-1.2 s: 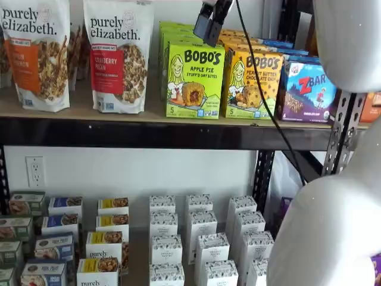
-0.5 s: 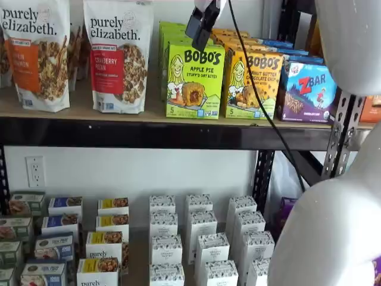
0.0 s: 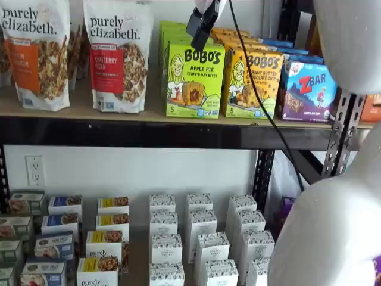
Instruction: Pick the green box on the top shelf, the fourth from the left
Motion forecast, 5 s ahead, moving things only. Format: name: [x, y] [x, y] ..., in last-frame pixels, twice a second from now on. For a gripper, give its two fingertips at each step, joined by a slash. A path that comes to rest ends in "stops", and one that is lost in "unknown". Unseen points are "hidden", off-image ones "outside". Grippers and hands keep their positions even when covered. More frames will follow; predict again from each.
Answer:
robot gripper: [197, 49]/[190, 33] [200, 51]/[193, 36] [202, 56]/[195, 40] [203, 62]/[196, 44] [202, 68]/[197, 47] [200, 70]/[197, 50] [198, 71]/[196, 55] [196, 70]/[195, 63] [197, 71]/[196, 63] [198, 71]/[196, 64] [202, 69]/[199, 62]

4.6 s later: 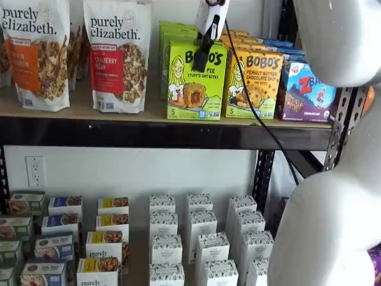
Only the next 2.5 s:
green Bobo's apple pie box: [196, 80] [200, 79] [206, 81] [218, 90] [228, 108] [235, 122]
robot gripper: [199, 71]/[197, 64] [202, 69]/[200, 62] [209, 70]/[206, 63] [221, 80]/[218, 72] [233, 98]/[229, 89] [239, 113]/[236, 103]

